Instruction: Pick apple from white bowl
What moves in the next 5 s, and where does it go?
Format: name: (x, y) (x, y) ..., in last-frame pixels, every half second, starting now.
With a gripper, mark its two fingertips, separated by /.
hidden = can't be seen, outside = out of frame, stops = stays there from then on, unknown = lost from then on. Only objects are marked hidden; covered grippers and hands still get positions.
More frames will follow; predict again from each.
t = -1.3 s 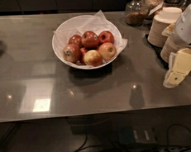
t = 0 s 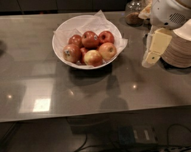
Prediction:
robot gripper with cream fingers: (146, 65)/(140, 16) (137, 61)/(134, 16) (129, 57)/(129, 16) (123, 53)/(122, 16) (117, 52)/(117, 16) (110, 50)/(110, 16) (103, 47)/(101, 16) (98, 45)/(96, 17) (97, 46)/(95, 20) (95, 45)/(94, 25) (93, 45)/(93, 28)

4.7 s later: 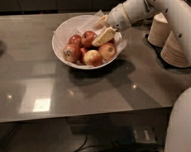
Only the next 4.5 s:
red apple with sticker: (90, 39) (90, 39) (90, 39) (90, 39) (90, 39) (91, 39) (92, 38) (93, 35) (96, 29) (95, 24)
robot gripper with cream fingers: (94, 44)/(93, 27) (93, 45)/(93, 28) (92, 47)/(92, 30) (90, 48)/(91, 31) (89, 48)/(91, 31) (89, 48)/(91, 31) (90, 47)/(92, 30) (92, 45)/(94, 28) (95, 39)/(97, 22) (93, 36)/(95, 16)

